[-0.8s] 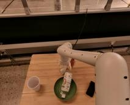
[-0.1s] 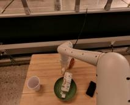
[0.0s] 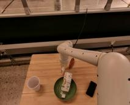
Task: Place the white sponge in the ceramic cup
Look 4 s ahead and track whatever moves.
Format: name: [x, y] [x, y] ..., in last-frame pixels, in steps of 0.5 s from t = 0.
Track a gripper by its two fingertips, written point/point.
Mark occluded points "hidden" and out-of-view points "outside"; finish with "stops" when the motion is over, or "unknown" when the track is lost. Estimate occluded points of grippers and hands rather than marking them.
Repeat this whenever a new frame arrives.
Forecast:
white sponge: [63, 69] [57, 65] [49, 64] [44, 69] [39, 73] [35, 76] [31, 79] [32, 80] [33, 81]
robot's right gripper: [63, 67]/[62, 67] [57, 64]/[56, 64] [49, 63]/[48, 64] [43, 66]/[42, 66] [37, 70]/[36, 71] [30, 75]/[29, 75] [33, 76]/[26, 78] [38, 75]/[21, 81] [39, 75]/[22, 81]

